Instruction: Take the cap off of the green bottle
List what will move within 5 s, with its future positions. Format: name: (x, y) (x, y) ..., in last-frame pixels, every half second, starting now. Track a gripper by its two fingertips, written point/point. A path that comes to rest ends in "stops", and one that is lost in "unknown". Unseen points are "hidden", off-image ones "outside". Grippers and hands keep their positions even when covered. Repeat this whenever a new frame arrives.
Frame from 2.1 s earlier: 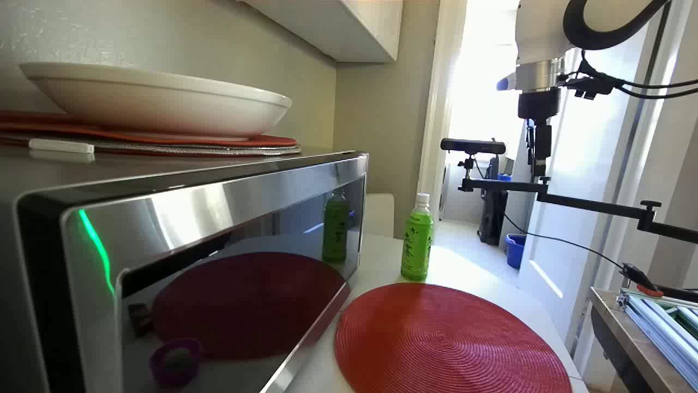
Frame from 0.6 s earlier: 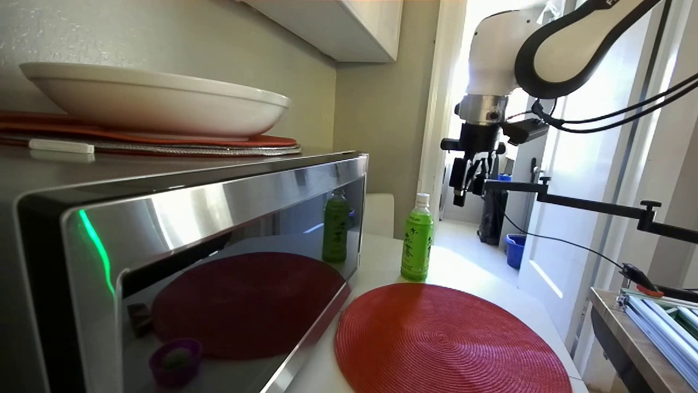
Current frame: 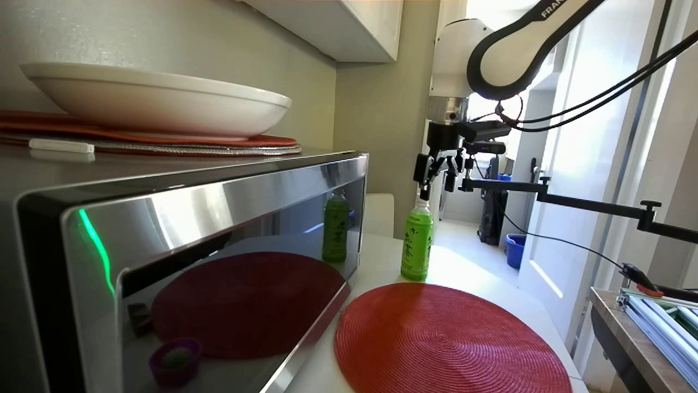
gripper: (447, 191)/(424, 200) (440, 185)/(415, 191) (440, 183)/(415, 190) (441, 183)/(416, 189) (441, 184)/(418, 189) (439, 189)/(418, 192) (437, 190)/(418, 193) (434, 193)/(417, 196) (432, 195)/(417, 197) stops

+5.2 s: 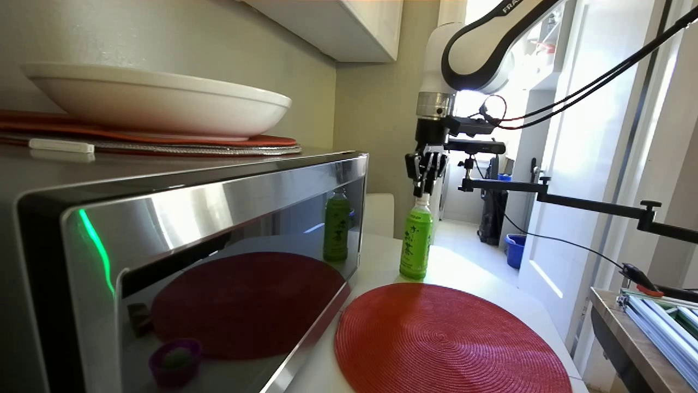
green bottle: (417, 239) (410, 242) (407, 246) (407, 247) (408, 249) (410, 251) (406, 247) (407, 248) (413, 252) stops
gripper: (426, 195)/(418, 197) (419, 197)/(413, 198) (415, 198)/(414, 199) (414, 198)/(416, 200) (409, 199)/(416, 202) (411, 201)/(423, 205) (409, 196)/(422, 200) (408, 196)/(422, 201) (418, 202)/(432, 207) (421, 203)/(436, 207) (423, 205)/(438, 209)

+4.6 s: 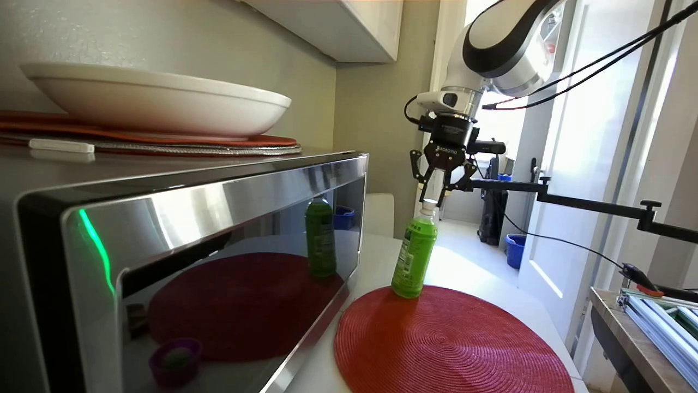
white bottle cap: (430, 204) (429, 205) (424, 197) (419, 189) (425, 186) (430, 184) (431, 190) (432, 199) (432, 211) (429, 224) (427, 238)
gripper: (422, 203)/(437, 208) (422, 205)/(436, 209) (415, 195)/(430, 200) (411, 187)/(425, 192) (417, 172)/(430, 176) (425, 180)/(437, 185) (425, 185)/(434, 191) (429, 195)/(433, 201) (432, 207)/(432, 212) (429, 222)/(426, 226) (427, 239)/(422, 243)

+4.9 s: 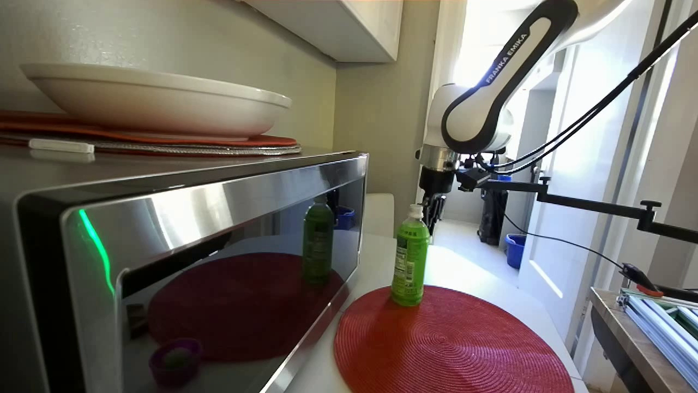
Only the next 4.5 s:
white bottle cap: (428, 236) (427, 249) (426, 257) (425, 260) hidden hidden hidden hidden hidden hidden
gripper: (427, 237)/(422, 241) (426, 249)/(421, 253) (427, 258)/(422, 262) (425, 261)/(419, 264) (424, 260)/(416, 264) (423, 244)/(409, 254) (421, 219)/(408, 230) (428, 194)/(415, 205) (436, 177)/(423, 185) (435, 170)/(422, 175)

